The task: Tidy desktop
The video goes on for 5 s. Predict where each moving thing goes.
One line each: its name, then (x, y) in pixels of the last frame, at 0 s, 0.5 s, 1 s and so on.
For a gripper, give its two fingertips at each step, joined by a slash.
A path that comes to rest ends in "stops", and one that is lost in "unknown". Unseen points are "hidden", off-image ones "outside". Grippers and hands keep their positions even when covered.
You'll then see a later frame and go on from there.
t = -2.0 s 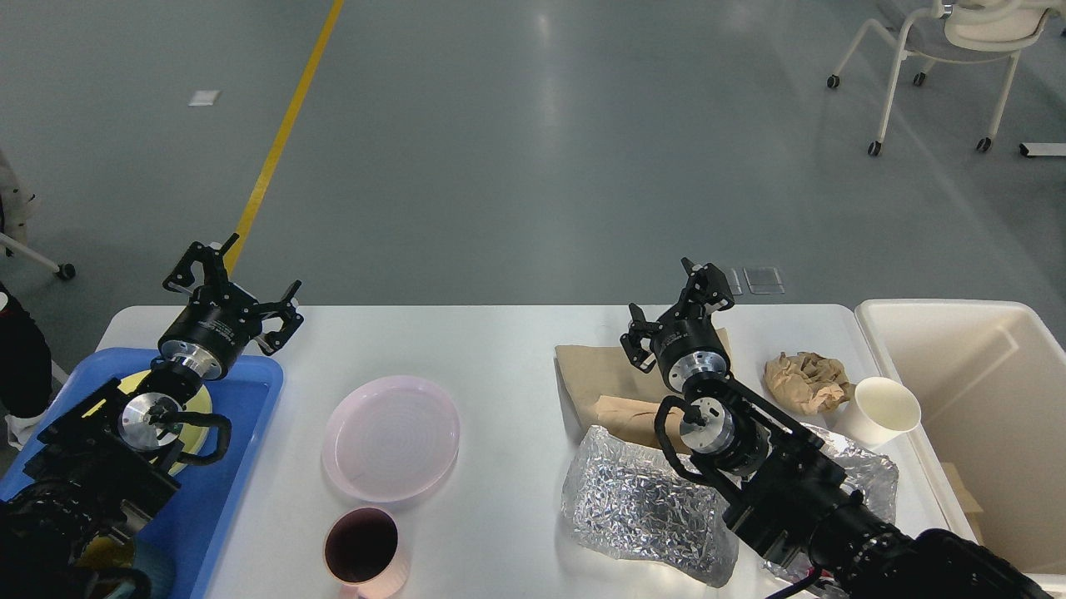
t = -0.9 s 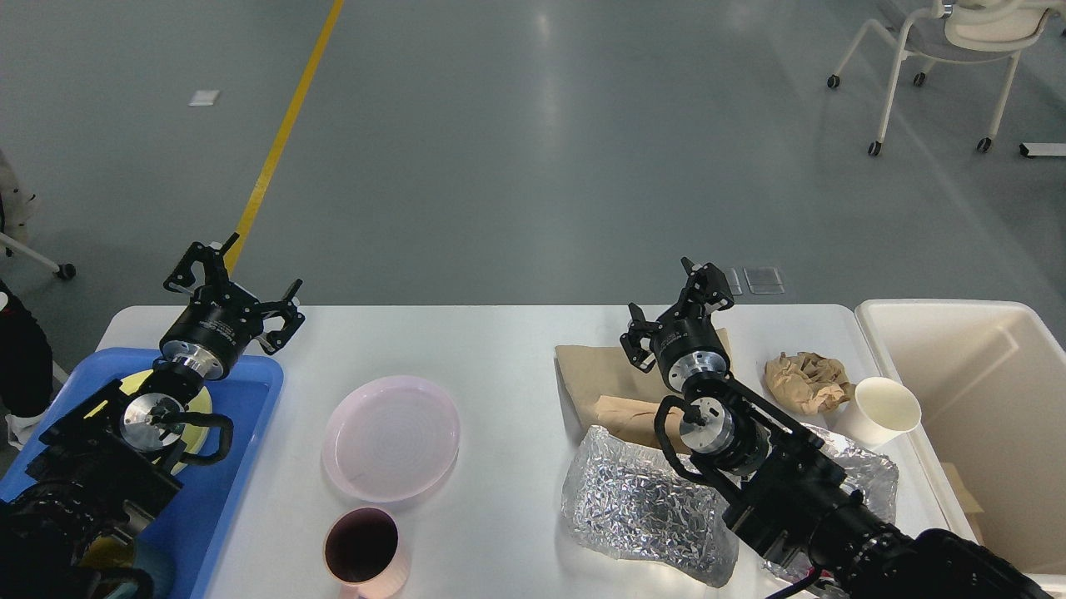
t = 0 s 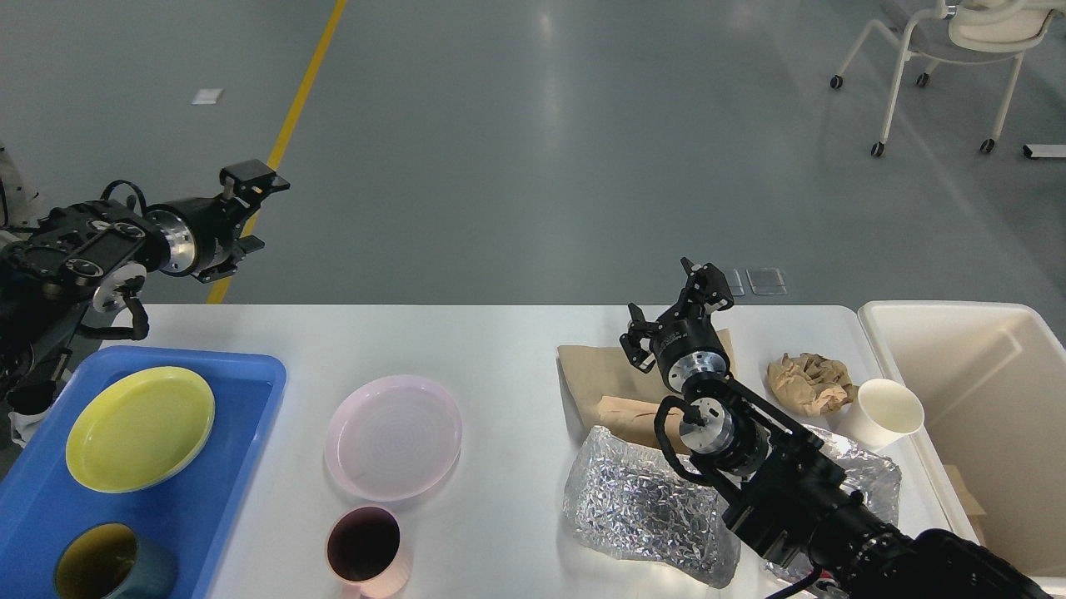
pink mug: (366, 554) (366, 554) (366, 554) (366, 554) (366, 554) (366, 554) (366, 554) (366, 554) (368, 555) (388, 561) (375, 521)
robot's left gripper: (284, 187)/(257, 239) (407, 284)/(339, 293) (463, 270)/(388, 263) (405, 450)/(321, 440) (324, 538)/(242, 526) (318, 536)/(241, 526) (338, 560)/(261, 550) (347, 559)/(283, 552) (332, 571)/(332, 571) (357, 562)/(357, 562) (350, 529)/(350, 529)

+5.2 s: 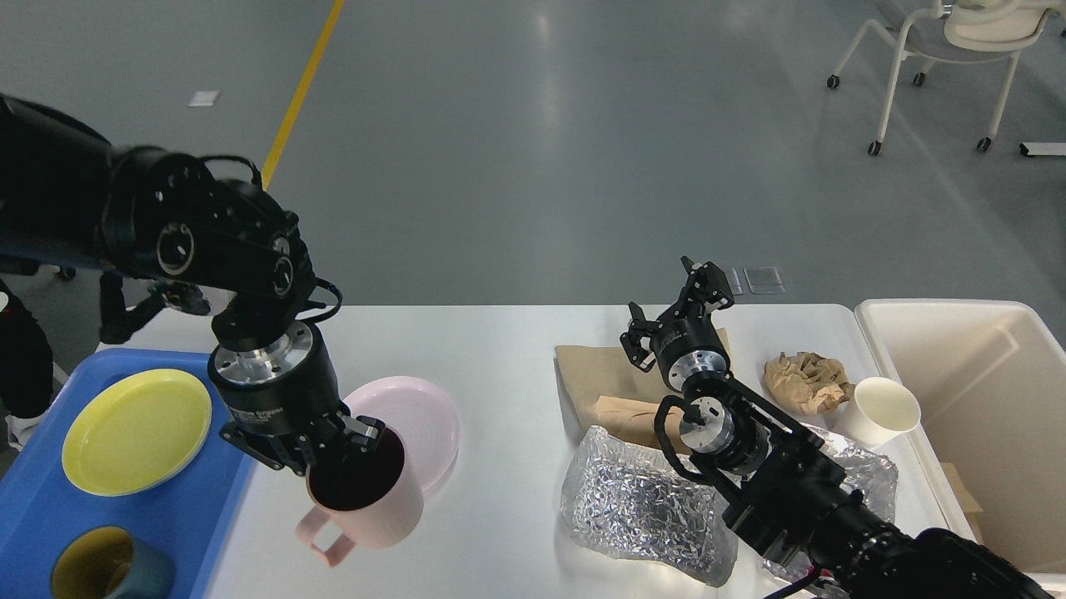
pink mug: (363, 494) (238, 421) (81, 453) (2, 530) (6, 545) (16, 549) stops
robot's left gripper: (326, 475)/(326, 475) (225, 396)/(225, 396) outside outside outside outside (10, 502)/outside (69, 373)/outside (268, 347)/(180, 347) (322, 430)/(246, 432) (350, 451)/(280, 450)

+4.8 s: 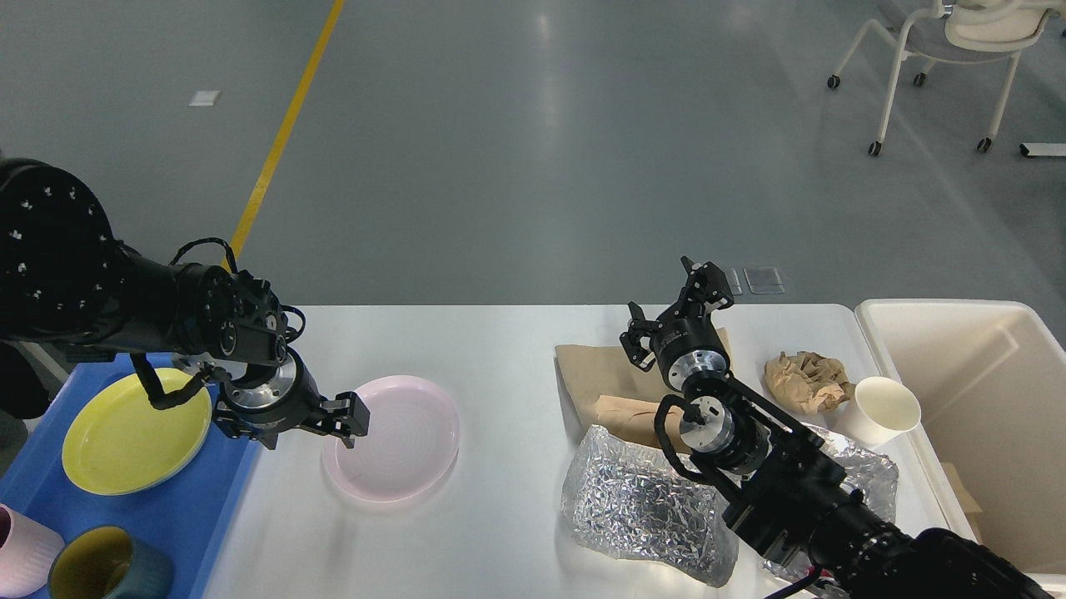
robot's left gripper: (345, 438)/(275, 439) (354, 479)/(282, 479) (357, 459)/(288, 460) (357, 458)/(290, 460) (355, 462)/(287, 465) (350, 471)/(281, 473) (356, 461)/(289, 464) (353, 461)/(288, 471) (328, 459)/(273, 469) (324, 468)/(281, 476) (318, 465)/(287, 471)

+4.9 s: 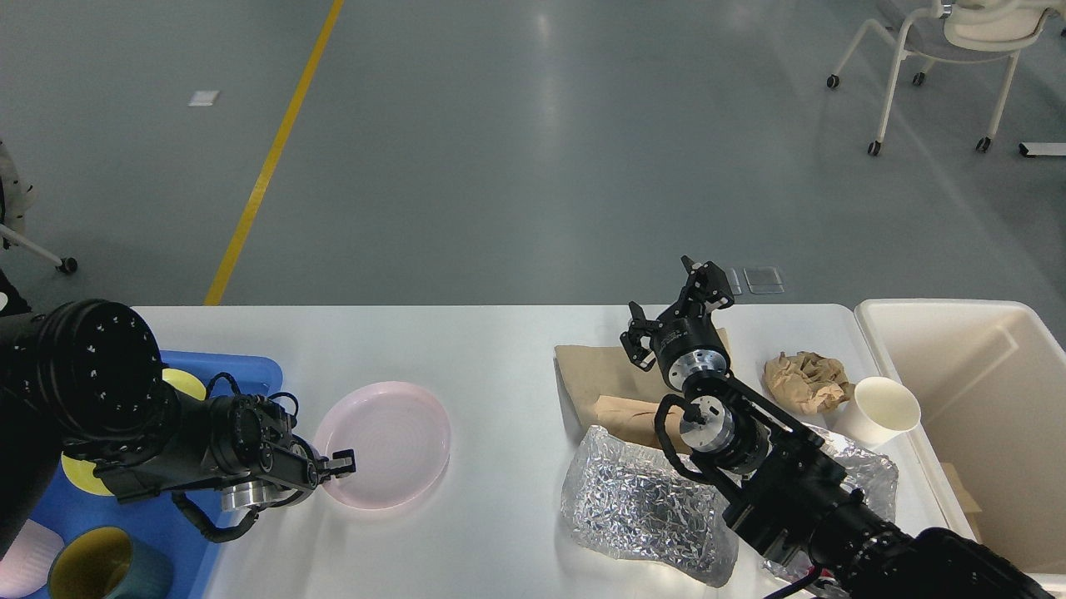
pink plate: (383, 446) (382, 467) (384, 472) (385, 469) (379, 455) (381, 434) (388, 412) (391, 380) (378, 345) (258, 354) (105, 391)
robot's left gripper: (317, 470)/(285, 477) (311, 472)/(294, 476) (310, 479)/(308, 480) (316, 478)/(316, 478) (302, 466)/(302, 466) (302, 437)/(302, 437) (308, 407)/(308, 407) (314, 359)/(314, 359) (300, 313)/(300, 313) (179, 344)/(179, 344) outside

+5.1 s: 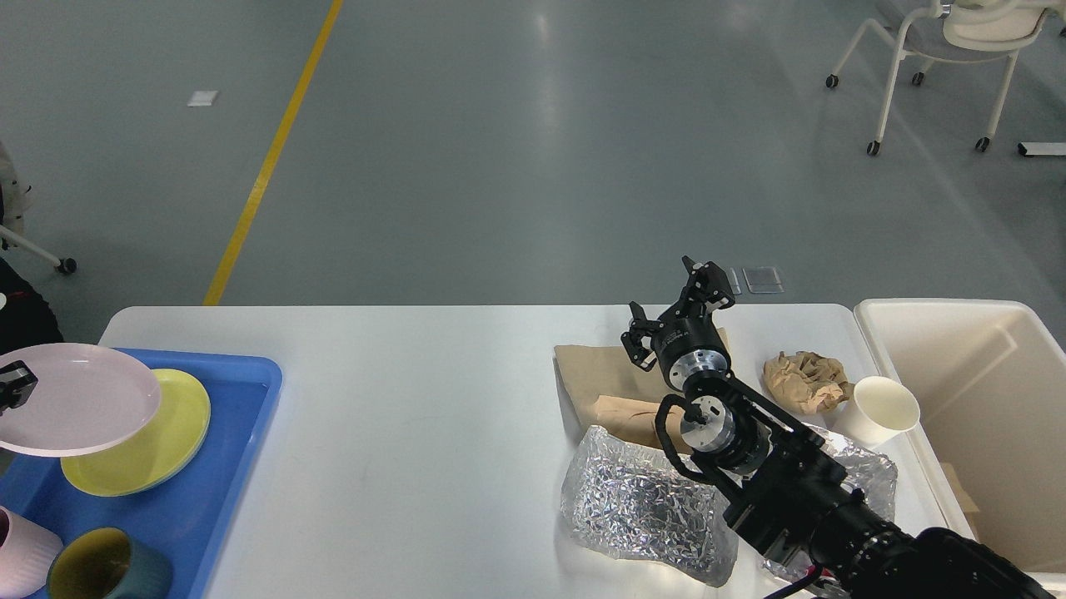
pink plate: (73, 399) (92, 403) (111, 407) (131, 427) stops
robot's left gripper: outside outside (29, 438)/(17, 445) (46, 415)/outside (54, 414)/outside outside outside (113, 228)/(121, 299) (163, 182)/(219, 231) (194, 182)/(246, 234) (160, 167)/(233, 197)

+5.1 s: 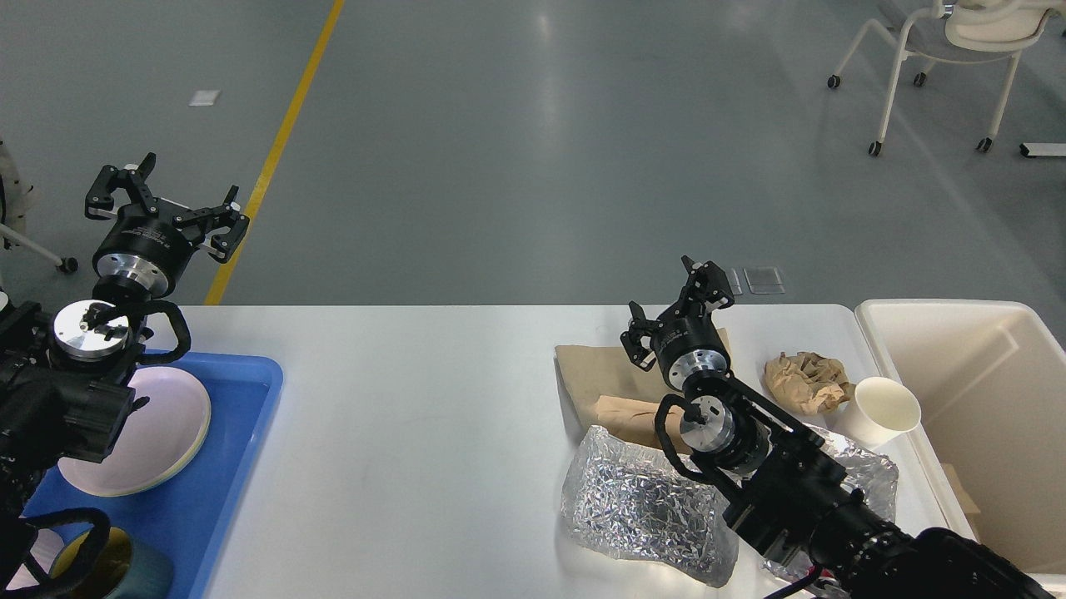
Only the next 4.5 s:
robot's left gripper: (157, 174)/(231, 202) (152, 183)/(225, 211) (127, 200)/(203, 223) (192, 248)/(260, 275) (185, 262)/(254, 286) (154, 258)/(229, 276) stops

